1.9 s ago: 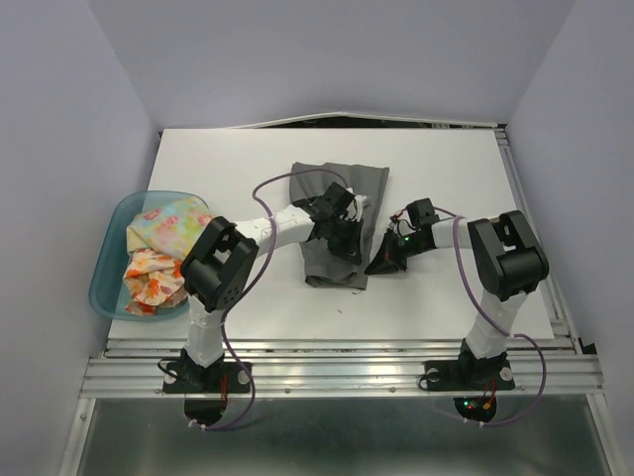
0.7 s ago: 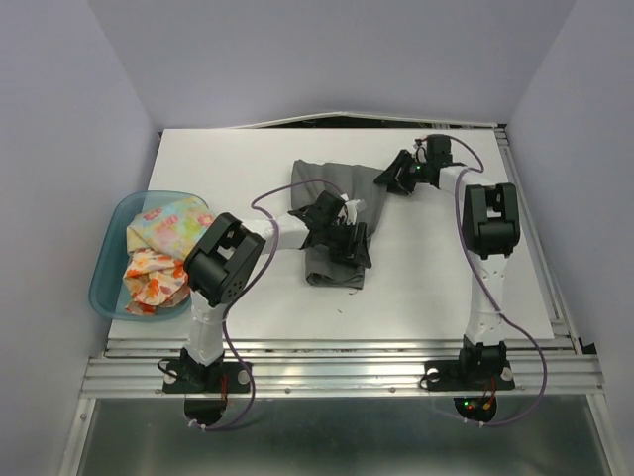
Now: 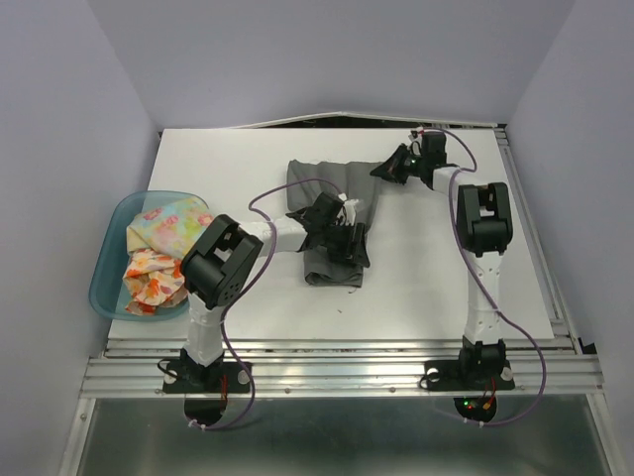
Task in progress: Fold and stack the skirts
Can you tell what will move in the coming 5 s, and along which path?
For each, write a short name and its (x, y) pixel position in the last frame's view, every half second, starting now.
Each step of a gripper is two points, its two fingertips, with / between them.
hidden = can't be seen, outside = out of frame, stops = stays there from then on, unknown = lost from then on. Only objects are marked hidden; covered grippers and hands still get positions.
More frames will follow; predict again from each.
gray pleated skirt: (335, 219) (323, 215) (321, 216) (320, 216) (321, 219) (324, 223) stops
robot's left gripper: (355, 264)/(368, 265) (343, 259)/(364, 264) (343, 196)/(369, 206) (255, 156)/(278, 154) (259, 177)/(281, 172) (286, 171)/(288, 170) (291, 160)/(291, 160) (257, 138)/(274, 147) (295, 242)/(297, 269) (316, 268)/(310, 293) (318, 275)/(318, 275)
robot's right gripper: (372, 172)/(372, 172) (355, 162)/(364, 174) (367, 126)/(381, 135) (301, 233)/(311, 234) (313, 262)/(320, 261) (318, 270)/(323, 268) (322, 273)/(326, 271) (317, 264)/(328, 261) (337, 251)/(347, 251) (339, 265)/(348, 266) (339, 265)/(348, 265)

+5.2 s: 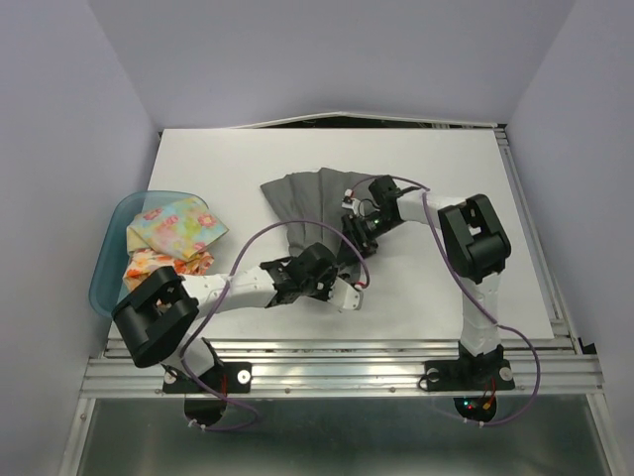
gray pleated skirt: (325, 224) (335, 242) (340, 255) (336, 265) (336, 264) (337, 264) (338, 266) (339, 266) (339, 265) (339, 251) (339, 236)
robot's left gripper: (323, 278)/(323, 278) (324, 298)/(324, 298) (340, 286)/(340, 286) (341, 244)/(341, 244) (338, 243)/(338, 243) (336, 241)/(337, 246) (338, 239)/(339, 256) (334, 199)/(339, 221) (326, 214)/(337, 227) (326, 254)/(336, 252) (310, 186)/(332, 192)
robot's right gripper: (338, 262)/(349, 263) (346, 179)/(359, 178) (328, 217)/(334, 217) (321, 247)/(324, 247) (321, 248)/(323, 248) (322, 246)/(324, 246) (336, 188)/(346, 191) (387, 161)/(399, 165) (369, 212)/(376, 217) (354, 251)/(363, 262) (361, 214)/(381, 215)

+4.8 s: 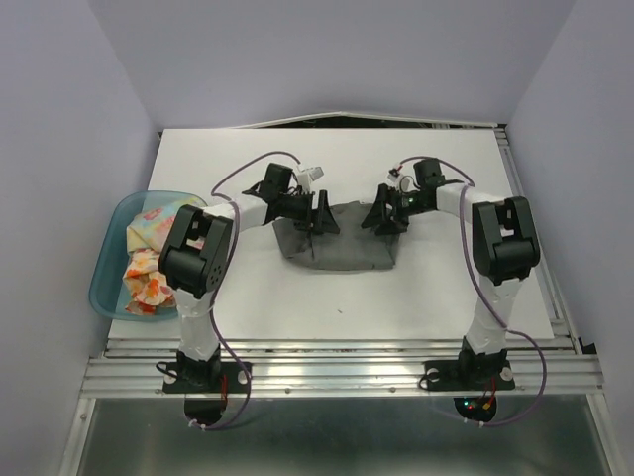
gray pleated skirt: (339, 236) (339, 236) (366, 215) (438, 172) (457, 158) stops
pastel floral skirt: (174, 229) (174, 229) (174, 229) (174, 229) (174, 229) (174, 229) (170, 228) (166, 224) (197, 221) (249, 232) (300, 244)
orange floral skirt: (162, 273) (162, 273) (162, 273) (162, 273) (162, 273) (162, 273) (162, 273) (165, 270) (170, 264) (173, 261) (175, 257)
teal plastic bin: (149, 255) (149, 255) (149, 255) (149, 255) (149, 255) (149, 255) (149, 255) (149, 255) (152, 253) (158, 250) (164, 248)
robot's left gripper: (324, 229)/(339, 230) (272, 152)/(299, 159) (250, 166)/(279, 172) (234, 184)/(261, 189) (201, 163)/(230, 169) (175, 221)/(202, 234) (196, 238)/(218, 254) (193, 230)/(193, 230) (170, 122)/(170, 122) (252, 130)/(252, 130) (304, 197)/(304, 197)
robot's right gripper: (362, 226)/(375, 233) (328, 234)/(349, 225) (345, 237)/(366, 231) (443, 182)/(463, 176) (453, 169)/(477, 158) (405, 145)/(430, 130) (396, 198)/(418, 192) (397, 191)/(419, 184) (395, 191)/(417, 184) (395, 197)/(415, 190) (365, 208)/(380, 193)

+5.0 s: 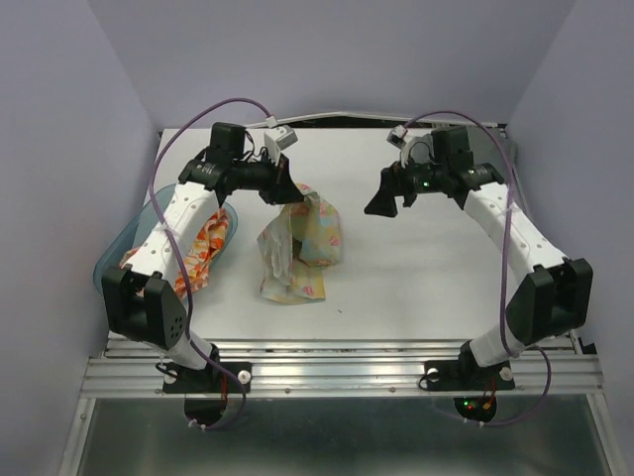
pastel floral skirt: (300, 244) (303, 242) (306, 239) (308, 235) (329, 204) (348, 185) (353, 184) (356, 181) (358, 177) (347, 134) (336, 133)
robot's left gripper: (304, 197)/(304, 197) (316, 186)/(316, 186) (316, 172)/(316, 172) (318, 176)/(318, 176) (304, 171)/(311, 175) (298, 214)/(311, 223) (332, 220)/(339, 238) (344, 217)/(348, 236) (342, 231)/(343, 235) (277, 97)/(277, 97) (256, 99)/(256, 99)
robot's right gripper: (365, 208)/(380, 193) (331, 197)/(346, 184) (328, 204)/(340, 184) (331, 166)/(331, 166) (355, 115)/(355, 115) (368, 110)/(368, 110) (397, 128)/(397, 128) (405, 127)/(405, 127) (413, 128)/(413, 128) (434, 79)/(434, 79) (424, 73)/(424, 73)

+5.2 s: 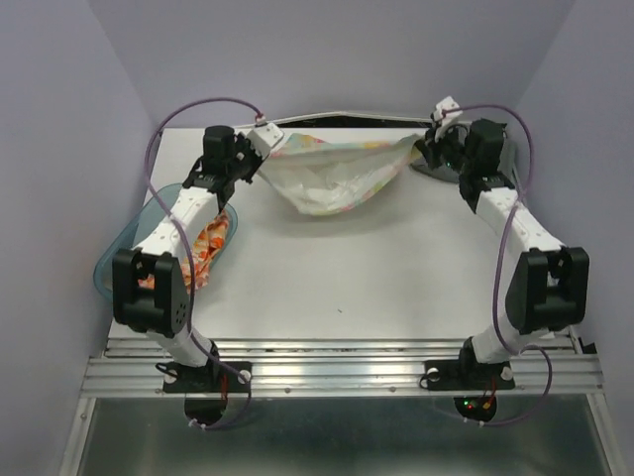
pastel floral skirt: (334, 173) (342, 226) (342, 226) (331, 233) (318, 238) (308, 240) (302, 241) (302, 241) (315, 239) (326, 236) (334, 234)
robot's left gripper: (256, 157)/(256, 157) (271, 230)/(279, 262) (285, 202)/(298, 215) (290, 200)/(302, 207) (312, 182)/(328, 193) (288, 180)/(306, 193) (275, 215)/(293, 227) (268, 208)/(286, 222) (266, 218)/(282, 235) (260, 265)/(264, 288) (270, 297)/(269, 319)
robot's right gripper: (419, 140)/(419, 140) (423, 257)/(439, 226) (400, 198)/(413, 191) (403, 223)/(406, 221) (363, 270)/(367, 264) (357, 224)/(362, 220) (348, 219)/(354, 215) (345, 223)/(349, 220) (379, 236)/(387, 232) (396, 276)/(402, 261) (396, 304)/(398, 290)

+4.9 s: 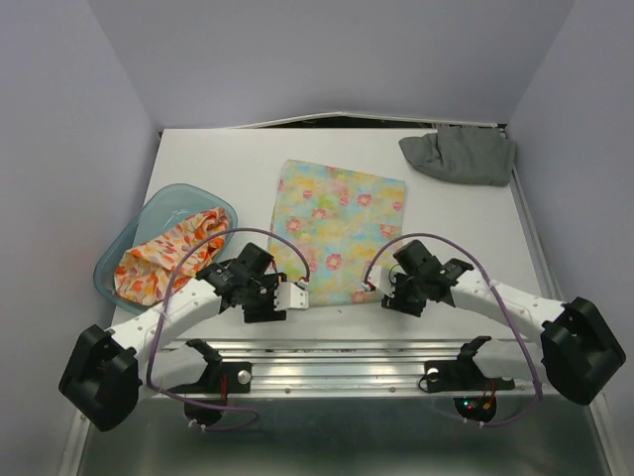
pastel floral skirt: (334, 234) (334, 234) (333, 236) (328, 252) (318, 253) (316, 248) (316, 246) (320, 242) (327, 235) (331, 232) (332, 237)
robot's left gripper: (268, 294)/(267, 316) (274, 296)/(273, 313) (273, 293)/(273, 293) (267, 265)/(267, 265) (258, 218)/(258, 218) (260, 190)/(272, 204) (259, 194)/(273, 210) (286, 240)/(291, 245) (317, 188)/(328, 200) (309, 235)/(318, 260) (327, 273)/(331, 296)
robot's right gripper: (401, 310)/(403, 295) (392, 294)/(393, 286) (389, 290)/(389, 290) (385, 296)/(385, 296) (384, 251)/(384, 251) (379, 235)/(380, 221) (376, 216)/(381, 210) (382, 269)/(383, 268) (374, 266)/(382, 266) (346, 214)/(354, 213) (339, 242)/(345, 242)

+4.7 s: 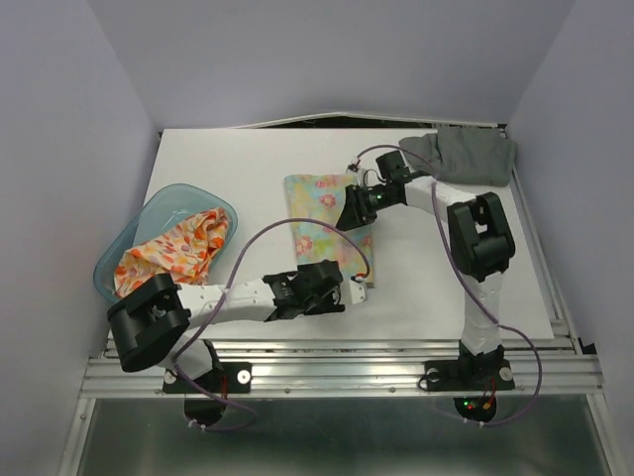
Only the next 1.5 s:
pastel floral skirt: (331, 232) (333, 241) (335, 249) (337, 257)
robot's left gripper: (315, 270)/(319, 295) (332, 272)/(335, 285) (333, 283)/(333, 283) (328, 305)/(328, 305)
robot's right gripper: (336, 229)/(342, 229) (340, 243)/(346, 242) (342, 255)/(347, 254) (329, 192)/(339, 187)

